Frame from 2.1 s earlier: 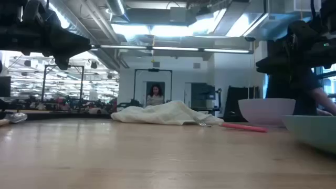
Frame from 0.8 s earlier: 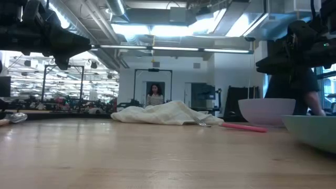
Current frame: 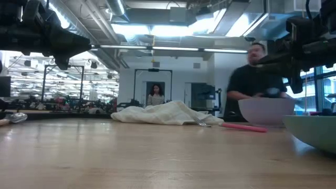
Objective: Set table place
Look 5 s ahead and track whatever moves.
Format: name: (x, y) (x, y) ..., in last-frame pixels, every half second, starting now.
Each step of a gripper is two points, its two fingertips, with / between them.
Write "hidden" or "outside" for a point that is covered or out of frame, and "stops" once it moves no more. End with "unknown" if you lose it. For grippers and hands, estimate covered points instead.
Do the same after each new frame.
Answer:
robot's left gripper: (91, 47)/(90, 42) (91, 30)/(89, 25) outside outside outside outside outside outside outside outside outside
robot's right gripper: (255, 62)/(256, 68) (255, 62)/(256, 68) (263, 1)/(260, 8) outside outside (219, 6)/(222, 14) (297, 53)/(296, 60) (307, 86)/(302, 88) (304, 87)/(297, 89) (321, 85)/(311, 88) (313, 96)/(302, 99)

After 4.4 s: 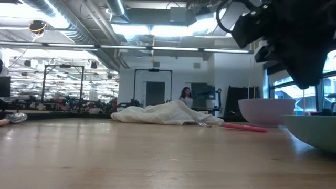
green plate: (318, 133) (317, 128) (316, 123) (316, 125) (317, 131) (316, 133) (315, 133) (315, 133) (315, 133) (293, 135) (219, 107)
robot's right gripper: (316, 85)/(307, 88) (311, 89)/(300, 92) (325, 119)/(315, 119) (324, 119)/(313, 120) (324, 114)/(314, 115) (316, 114)/(307, 115) (306, 119)/(298, 119) (301, 119)/(293, 119) (297, 122)/(289, 122) (305, 127)/(303, 128) (219, 60)/(219, 60)

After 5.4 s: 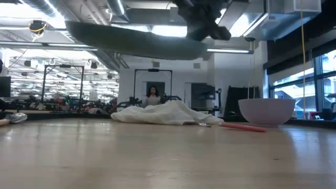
green plate: (136, 42) (155, 86) (164, 115) (170, 124) (164, 125) (159, 126) stops
robot's right gripper: (187, 50)/(187, 50) (200, 83)/(200, 83) (219, 107)/(219, 107) (219, 112)/(221, 112) (221, 114)/(221, 115) (222, 88)/(226, 90) (251, 61)/(253, 61) (266, 81)/(268, 80) (256, 92)/(258, 92) (247, 95)/(249, 94) (262, 105)/(263, 104)

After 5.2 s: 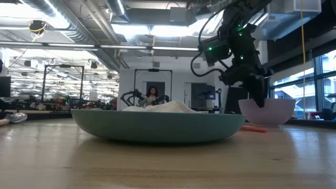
light purple bowl: (267, 112) (265, 100) (198, 50) (170, 41) (172, 66) (171, 77) (170, 88) (169, 86) (168, 74) (169, 82) (173, 92)
robot's right gripper: (261, 107)/(262, 106) (254, 95)/(254, 95) (176, 15)/(176, 15) (178, 19)/(177, 20) (203, 58)/(203, 58) (211, 78)/(210, 78) (210, 98)/(209, 98) (214, 99)/(211, 99) (197, 66)/(195, 66) (195, 79)/(193, 79) (193, 84)/(191, 84)

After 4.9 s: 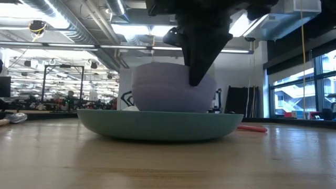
light purple bowl: (174, 91) (169, 97) (169, 98) (168, 99) (168, 99) (168, 99) (168, 99) (168, 99) (169, 96) (170, 93) (171, 91)
robot's left gripper: outside outside outside outside outside (62, 11)/(65, 6) (42, 34)/(47, 31) (76, 39)/(80, 33) stops
robot's right gripper: (193, 84)/(192, 84) (190, 84)/(185, 85) (191, 63)/(185, 67) outside/(200, 10) (197, 49)/(203, 51) (221, 85)/(226, 84) (202, 75)/(207, 74) (209, 78)/(213, 77) (229, 108)/(234, 107) (223, 113)/(228, 112) (233, 123)/(237, 122)

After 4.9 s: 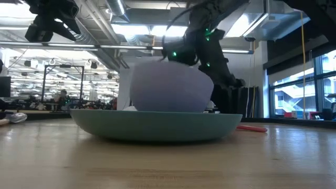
light purple bowl: (171, 91) (172, 90) (165, 94) (159, 97) stops
fork with red handle: (235, 127) (237, 126) (237, 126) (237, 126) (237, 126) (237, 126) (237, 126) (243, 97) (242, 49) (265, 67) (271, 109)
robot's left gripper: (76, 40)/(79, 34) (76, 40)/(79, 34) (76, 40)/(79, 34) (76, 40)/(79, 34) (76, 40)/(79, 34) (76, 40)/(79, 34) (76, 40)/(79, 34) (76, 40)/(79, 34) (77, 40)/(80, 35) (77, 39)/(79, 34) (73, 35)/(74, 28)
robot's right gripper: (229, 121)/(234, 120) (229, 122)/(233, 120) (229, 119)/(233, 118) (225, 116)/(231, 114) (220, 122)/(226, 121) (228, 124)/(233, 123) (232, 129)/(234, 129) (241, 100)/(242, 99) (237, 51)/(240, 51) (262, 72)/(267, 72) (266, 113)/(271, 113)

